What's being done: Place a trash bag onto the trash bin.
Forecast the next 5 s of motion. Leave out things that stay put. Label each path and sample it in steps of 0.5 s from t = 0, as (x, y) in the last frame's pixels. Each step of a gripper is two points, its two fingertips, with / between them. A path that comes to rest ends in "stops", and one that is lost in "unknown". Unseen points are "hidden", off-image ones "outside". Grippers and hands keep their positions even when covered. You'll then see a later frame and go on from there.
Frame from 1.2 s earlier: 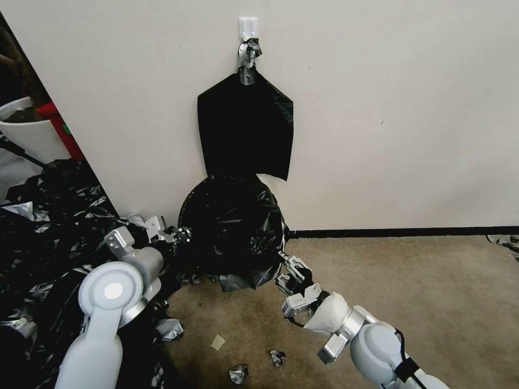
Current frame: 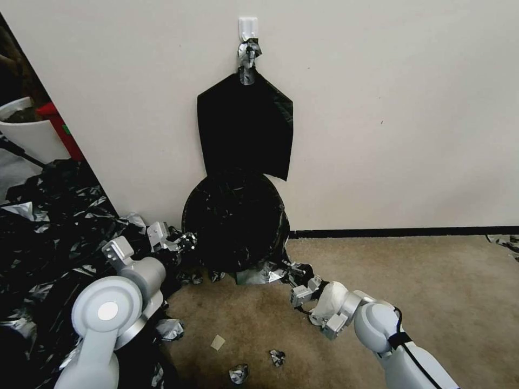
round green trash bin: (236, 228) (240, 233) (246, 242) (259, 251) (261, 257) (266, 263) (273, 270) (279, 276) (282, 278) (285, 281) (277, 279)
black trash bag: (235, 225) (240, 230) (246, 239) (259, 249) (261, 256) (266, 263) (273, 270) (279, 277) (282, 279) (285, 283) (277, 281)
robot's left gripper: (201, 231)/(202, 231) (203, 230)/(204, 230) (210, 235)/(210, 235) (221, 243)/(222, 243) (222, 245)/(222, 244) (227, 246)/(228, 246) (231, 249)/(232, 249) (238, 252)/(239, 253) (240, 253)/(241, 253) (242, 252)/(243, 253) (237, 254)/(238, 254)
robot's right gripper: (274, 258)/(274, 261) (287, 281)/(283, 305) (287, 234)/(269, 266) (257, 226)/(247, 226) (263, 239)/(263, 239) (269, 248)/(268, 248) (282, 244)/(281, 244) (273, 264)/(273, 264) (281, 253)/(281, 253) (272, 270)/(272, 270) (272, 256)/(268, 257)

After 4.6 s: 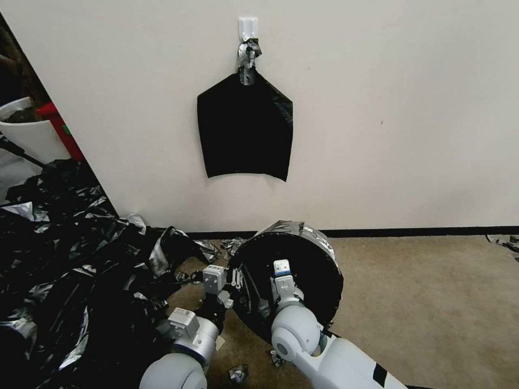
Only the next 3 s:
round green trash bin: (285, 282) (275, 279) (261, 283) (255, 289) stops
black trash bag: (285, 284) (275, 280) (261, 280) (254, 285) stops
robot's left gripper: (242, 252)/(244, 252) (234, 256)/(235, 256) (223, 265)/(224, 265) (217, 282)/(221, 281) (183, 257)/(207, 252) (135, 205)/(175, 205) (134, 205)/(175, 204)
robot's right gripper: (279, 266)/(279, 266) (271, 259)/(265, 262) (291, 215)/(260, 225) (307, 215)/(264, 225) (333, 210)/(292, 213) (377, 206)/(332, 204) (376, 206)/(331, 204)

